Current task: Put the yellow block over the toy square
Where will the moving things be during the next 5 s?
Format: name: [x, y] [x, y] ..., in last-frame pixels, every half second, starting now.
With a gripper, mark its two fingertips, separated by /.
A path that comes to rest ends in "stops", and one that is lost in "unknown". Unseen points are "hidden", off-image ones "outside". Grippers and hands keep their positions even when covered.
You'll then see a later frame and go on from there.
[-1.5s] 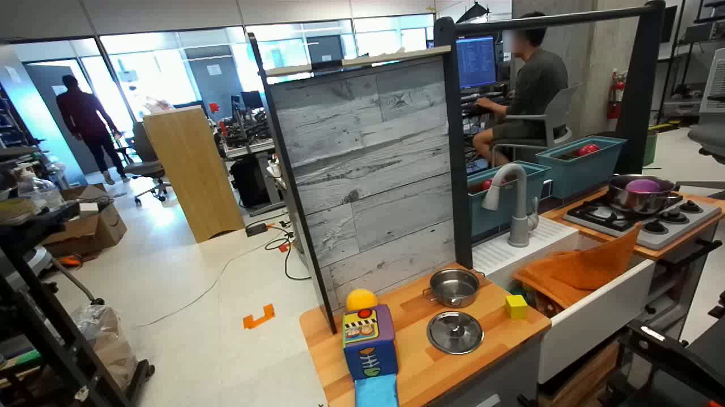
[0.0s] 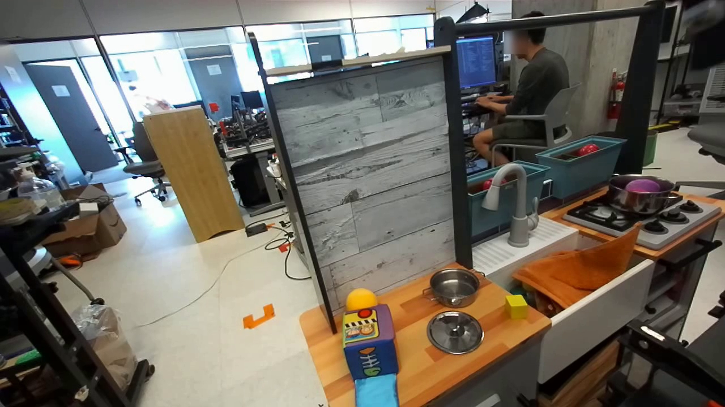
small yellow block: [515, 306] [515, 306] [515, 306] [515, 306] [515, 306] [515, 306] [515, 306] [514, 305] [507, 294] [482, 245] [408, 218]
gripper: outside/[721, 63] [673, 240]/[570, 242] [617, 294]/[543, 288] [542, 292]/[494, 274] [532, 301]/[492, 278] [544, 314]/[506, 290] [529, 331]/[500, 311] [505, 314]/[505, 314] [512, 321]/[510, 321] [497, 260]/[496, 260] [401, 228]/[400, 227]

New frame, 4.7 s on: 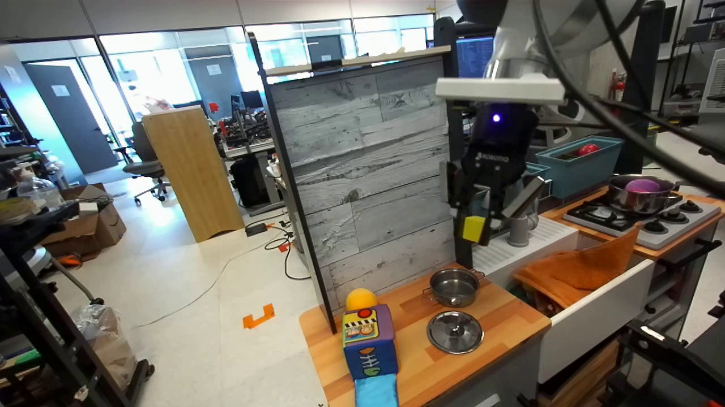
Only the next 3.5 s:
small yellow block: [473, 230] [401, 226] [386, 251] [381, 273] [373, 287] [364, 300] [366, 308] [372, 314]
gripper: [470, 240]/[469, 239] [380, 235]/[379, 234] [389, 264]/[387, 263] [368, 288]/[367, 287] [357, 310]/[356, 309] [358, 312]/[357, 312] [357, 321]/[355, 320] [377, 328]/[340, 309]

